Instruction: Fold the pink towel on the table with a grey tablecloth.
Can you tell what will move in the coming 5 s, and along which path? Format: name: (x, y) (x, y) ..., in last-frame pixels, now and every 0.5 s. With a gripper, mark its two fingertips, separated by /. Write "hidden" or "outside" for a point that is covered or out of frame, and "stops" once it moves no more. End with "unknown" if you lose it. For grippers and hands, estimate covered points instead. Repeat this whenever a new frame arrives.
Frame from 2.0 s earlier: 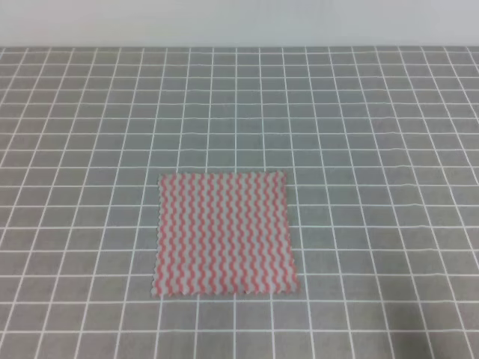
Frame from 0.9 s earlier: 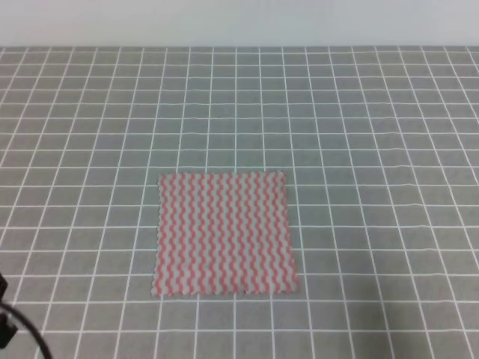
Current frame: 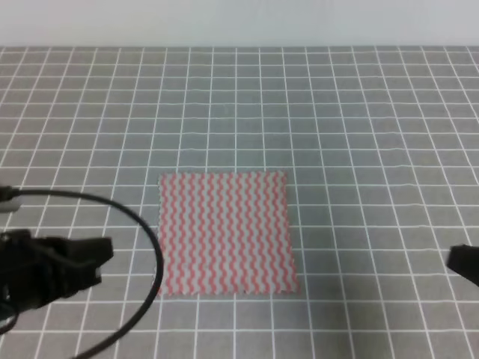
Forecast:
left gripper: (110, 242)/(112, 253) (132, 236)/(133, 247) (134, 236)/(135, 248) (137, 239)/(138, 251) stops
right gripper: (452, 250)/(448, 264) (314, 264)/(314, 280) (281, 270)/(281, 289) (278, 266)/(276, 289) (278, 276)/(279, 301) (278, 266)/(281, 292) (278, 264)/(281, 291) (272, 257)/(275, 283) (268, 257)/(272, 283) (272, 262)/(283, 282) (265, 247)/(274, 264)

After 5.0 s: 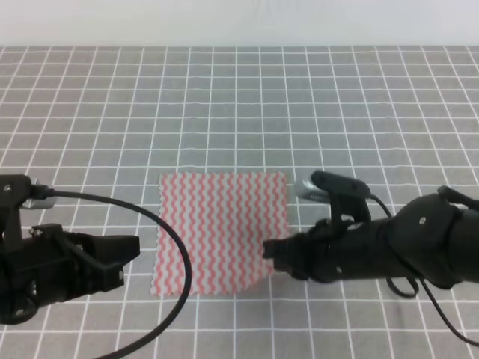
pink zigzag towel: (222, 231) (221, 227) (219, 223) (219, 221) (219, 221) (219, 221) (219, 220) (220, 217) (223, 215) stops
left gripper: (138, 240)/(138, 252) (151, 247)/(160, 269) (165, 254)/(182, 287) (172, 266)/(190, 301) (169, 281)/(180, 306) (167, 280)/(173, 296) (167, 276)/(168, 284) (169, 256)/(171, 263) (171, 233)/(172, 240) (175, 217)/(176, 224) (179, 213)/(180, 220)
right gripper: (265, 247)/(274, 264) (262, 232)/(270, 246) (260, 216)/(267, 229) (258, 207)/(265, 218) (258, 207)/(265, 219) (258, 208)/(265, 219) (257, 209)/(264, 220) (257, 209)/(264, 220) (270, 197)/(274, 208) (274, 190)/(278, 203) (270, 194)/(275, 211)

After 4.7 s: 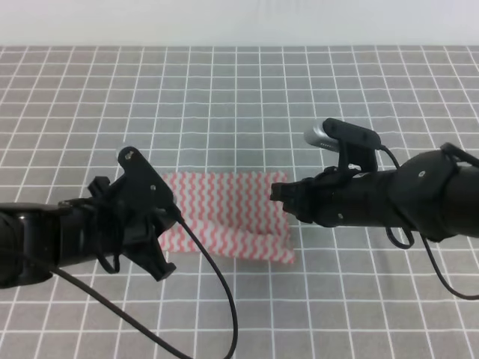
left gripper: (178, 212)/(179, 219) (179, 214)/(180, 221) (180, 216)/(181, 222) (182, 216)/(182, 223) (184, 212)/(184, 218) (186, 207)/(186, 214) (188, 200)/(188, 207) (188, 187)/(188, 194) (185, 185)/(185, 191) (187, 188)/(187, 194) (189, 189)/(189, 195)
right gripper: (272, 188)/(278, 203) (268, 198)/(273, 217) (264, 208)/(267, 230) (260, 214)/(263, 238) (261, 206)/(265, 228) (261, 198)/(268, 219) (261, 189)/(271, 207) (264, 177)/(274, 193) (265, 175)/(274, 194) (262, 186)/(268, 209) (263, 201)/(268, 225)

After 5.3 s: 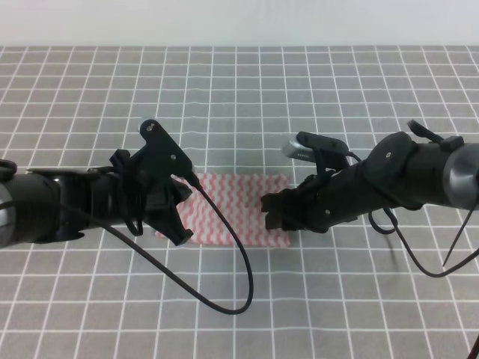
left gripper: (189, 189)/(189, 195) (189, 189)/(189, 195) (191, 189)/(191, 195) (194, 189)/(194, 195) (194, 189)/(194, 195) (194, 189)/(194, 195) (194, 189)/(194, 195) (194, 189)/(194, 195) (195, 184)/(195, 190) (186, 173)/(186, 179) (184, 170)/(183, 176)
right gripper: (263, 201)/(267, 227) (266, 204)/(276, 227) (263, 187)/(273, 209) (266, 194)/(272, 214) (265, 194)/(272, 215) (266, 193)/(273, 213) (267, 195)/(278, 215) (260, 177)/(269, 197) (260, 166)/(272, 185) (263, 163)/(275, 182) (263, 163)/(275, 182)

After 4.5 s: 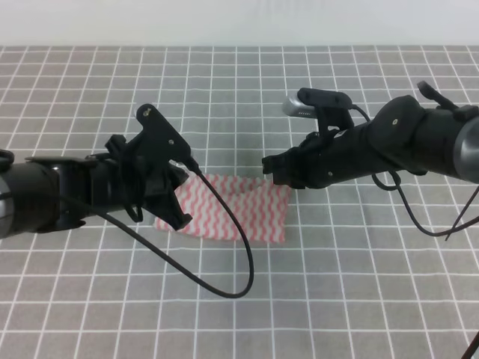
left gripper: (186, 173)/(186, 179) (184, 170)/(183, 176) (181, 166)/(180, 173) (178, 163)/(177, 171) (178, 166)/(177, 174) (178, 169)/(177, 177) (177, 167)/(176, 177) (173, 148)/(171, 162) (168, 129)/(167, 147) (179, 134)/(183, 155) (187, 168)/(195, 187)
right gripper: (263, 163)/(275, 182) (263, 163)/(275, 182) (263, 163)/(275, 181) (263, 162)/(275, 181) (265, 163)/(278, 181) (268, 163)/(281, 182) (270, 162)/(282, 181) (268, 158)/(277, 177) (266, 153)/(271, 173) (265, 160)/(268, 183) (269, 163)/(273, 190)

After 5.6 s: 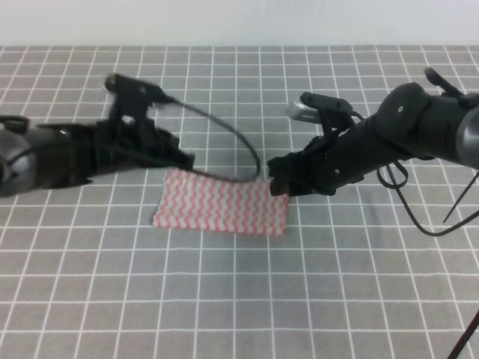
left gripper: (178, 141)/(187, 159) (182, 170)/(185, 183) (183, 178)/(184, 190) (185, 182)/(185, 192) (192, 185)/(191, 197) (184, 206)/(183, 218) (190, 181)/(187, 192) (181, 186)/(179, 199) stops
right gripper: (269, 166)/(272, 194) (276, 165)/(285, 202) (276, 163)/(287, 201) (276, 161)/(286, 199) (275, 157)/(285, 194) (275, 157)/(285, 194) (275, 158)/(285, 194) (274, 157)/(283, 194) (269, 161)/(275, 198) (264, 167)/(266, 205) (257, 166)/(255, 204)

